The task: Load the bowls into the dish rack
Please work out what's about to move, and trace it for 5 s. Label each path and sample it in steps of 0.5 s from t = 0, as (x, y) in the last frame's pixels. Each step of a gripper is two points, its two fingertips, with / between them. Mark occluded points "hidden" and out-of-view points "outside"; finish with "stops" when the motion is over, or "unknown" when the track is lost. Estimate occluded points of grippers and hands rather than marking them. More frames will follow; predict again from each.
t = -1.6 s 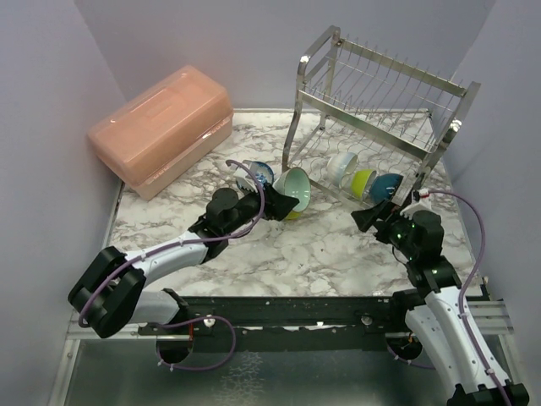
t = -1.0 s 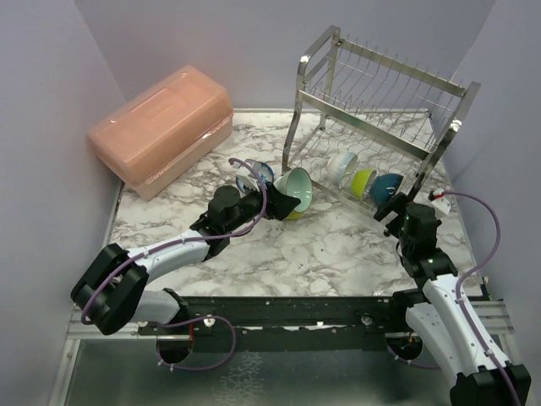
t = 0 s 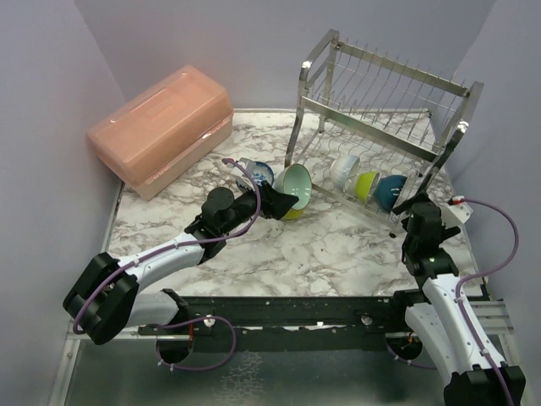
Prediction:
mint green bowl: (293, 184) (299, 175) (304, 166) (307, 161) (311, 157) (318, 154) (325, 147) (329, 142) (333, 137) stops
robot's left gripper: (284, 192)/(298, 197) (284, 190)/(300, 194) (295, 170)/(313, 178) (297, 164)/(315, 175) (303, 155)/(320, 166) (307, 151)/(323, 164) (313, 141)/(330, 154) (314, 141)/(330, 154) (319, 135)/(334, 149) (318, 131)/(332, 145) (322, 128)/(336, 142)
robot's right gripper: (409, 202)/(430, 225) (394, 196)/(418, 213) (388, 198)/(412, 211) (384, 199)/(409, 211) (383, 200)/(408, 212) stops

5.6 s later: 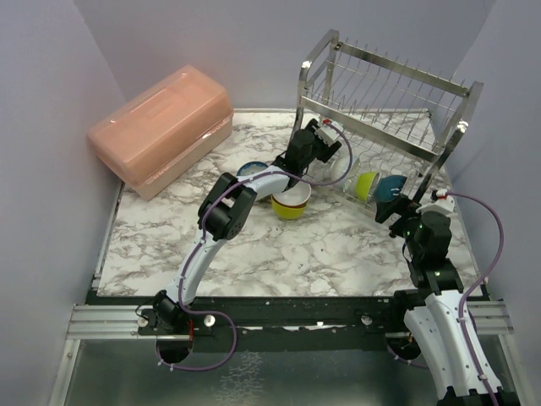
mint green bowl: (330, 135) (330, 135) (330, 135) (330, 135) (329, 135) (327, 137) (322, 139) (318, 139) stops
orange bowl with white inside: (292, 195) (292, 195) (292, 195) (292, 195) (292, 195) (292, 195) (289, 197) (287, 205) (287, 210) stops
robot's left gripper: (317, 128)/(332, 142) (317, 130)/(331, 143) (319, 130)/(333, 144) (319, 131)/(333, 144) (315, 129)/(331, 145) (316, 119)/(333, 135) (310, 130)/(328, 147) (315, 130)/(335, 148) (308, 151)/(328, 171) (261, 183)/(286, 198) (259, 204)/(280, 208)
robot's right gripper: (381, 202)/(406, 214) (381, 203)/(406, 214) (381, 203)/(406, 214) (380, 203)/(405, 215) (380, 203)/(405, 215) (380, 203)/(405, 214) (380, 203)/(405, 215) (380, 203)/(404, 215) (380, 201)/(405, 213) (373, 205)/(396, 216) (365, 210)/(386, 222)

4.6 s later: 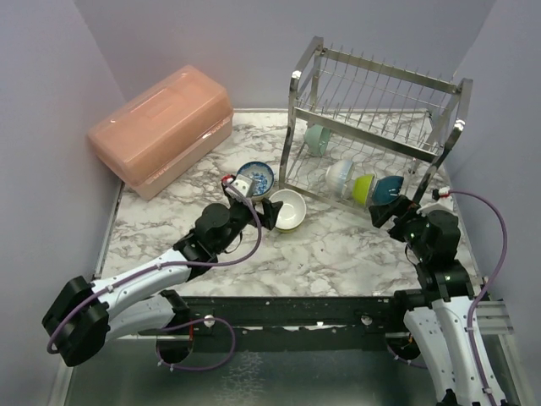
orange bowl with white inside: (287, 209) (287, 209) (292, 214) (289, 219) (306, 228) (321, 232) (330, 230) (337, 228) stops
robot's left gripper: (257, 189)/(283, 202) (263, 204)/(282, 207) (276, 211)/(276, 211) (268, 213)/(268, 213) (290, 221)/(290, 221) (304, 226)/(304, 226) (315, 221)/(315, 221) (316, 216)/(329, 221) (302, 218)/(321, 228) (312, 225)/(326, 235) (324, 229)/(336, 237)
robot's right gripper: (372, 207)/(395, 218) (364, 210)/(385, 223) (363, 207)/(384, 220) (358, 209)/(376, 220) (346, 221)/(360, 224) (339, 227)/(349, 230) (341, 230)/(345, 231) (345, 232)/(345, 232) (345, 231)/(345, 231) (345, 226)/(345, 226) (345, 225)/(345, 225)

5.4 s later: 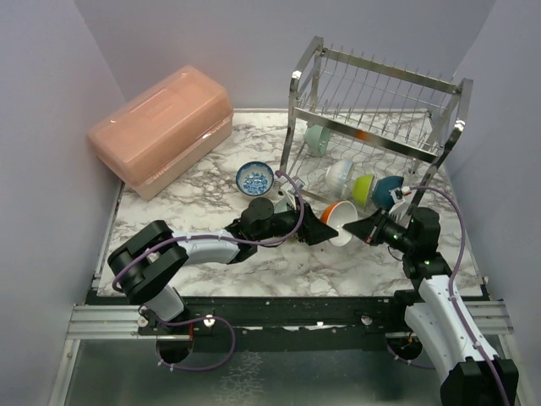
orange bowl with white inside: (339, 223) (338, 226) (329, 223) (310, 209) (294, 204) (291, 204) (288, 205) (288, 206) (288, 206) (294, 199) (312, 179)
metal dish rack: (375, 130) (375, 130) (375, 130) (375, 130) (375, 130) (375, 130) (373, 130) (367, 131) (360, 132) (354, 134) (354, 134)
pale blue-white bowl: (340, 177) (340, 177) (340, 177) (340, 177) (340, 177) (340, 176) (339, 176) (333, 175) (326, 175) (319, 174) (319, 174)
lime green bowl: (363, 189) (363, 189) (363, 189) (363, 189) (363, 189) (363, 189) (362, 189) (355, 190) (348, 190) (339, 191) (339, 191)
dark teal bowl: (388, 192) (388, 192) (388, 192) (388, 192) (388, 192) (388, 191) (387, 192) (379, 194) (370, 197) (361, 200) (361, 200)
robot's left gripper: (329, 226)/(339, 233) (330, 228)/(339, 235) (321, 228)/(330, 234) (298, 212)/(308, 216) (282, 206)/(294, 213) (278, 208)/(291, 214) (278, 211)/(290, 216) (277, 211)/(290, 216) (278, 212)/(290, 217) (284, 204)/(297, 209) (303, 185)/(316, 191)
robot's right gripper: (345, 226)/(345, 226) (342, 225)/(348, 226) (341, 224)/(351, 226) (347, 218)/(362, 219) (378, 208)/(398, 220) (391, 201)/(414, 217) (388, 196)/(413, 211) (390, 198)/(407, 207) (373, 206)/(389, 211) (360, 213)/(376, 215) (358, 214)/(377, 215)

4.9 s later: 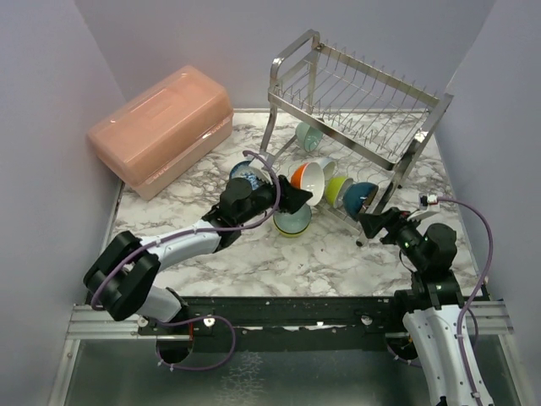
orange bowl with white inside: (308, 183) (329, 164) (331, 153) (333, 142) (331, 136) (331, 130) (331, 125) (316, 137) (301, 141) (286, 144) (296, 148)
robot's left gripper: (298, 188)/(312, 194) (319, 168)/(332, 175) (324, 156)/(336, 164) (323, 142)/(335, 153) (320, 137)/(334, 149) (320, 131)/(334, 144) (320, 126)/(333, 139) (309, 140)/(323, 152) (290, 143)/(306, 156) (275, 146)/(290, 158) (285, 149)/(298, 163)

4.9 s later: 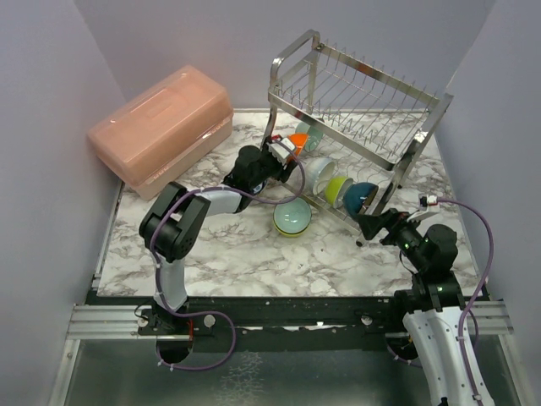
orange bowl with white inside: (295, 147) (298, 153) (299, 157) (298, 158) (299, 158) (300, 160) (299, 162) (296, 162) (292, 160) stops
pale blue-white bowl: (319, 174) (319, 174) (319, 174) (319, 174) (319, 174) (319, 174) (319, 174) (315, 174) (309, 174) stops
lime green bowl: (339, 191) (339, 191) (339, 191) (339, 191) (339, 191) (339, 191) (339, 191) (335, 192) (328, 193) stops
dark teal bowl: (361, 200) (361, 200) (361, 200) (361, 200) (361, 200) (361, 200) (361, 200) (356, 201) (348, 205) stops
robot's left gripper: (284, 148)/(297, 162) (287, 154)/(298, 169) (286, 156)/(298, 170) (286, 160)/(298, 174) (279, 157)/(293, 174) (283, 157)/(296, 173) (274, 151)/(293, 170) (262, 170)/(285, 185) (266, 163)/(288, 174) (294, 184)/(311, 199) (324, 201)/(337, 221)
robot's right gripper: (357, 215)/(377, 216) (357, 215)/(377, 216) (356, 215)/(377, 216) (356, 214)/(377, 216) (356, 214)/(377, 215) (357, 214)/(377, 215) (357, 214)/(377, 215) (352, 217)/(369, 216) (345, 224)/(356, 221) (340, 223)/(348, 219) (357, 203)/(373, 199)

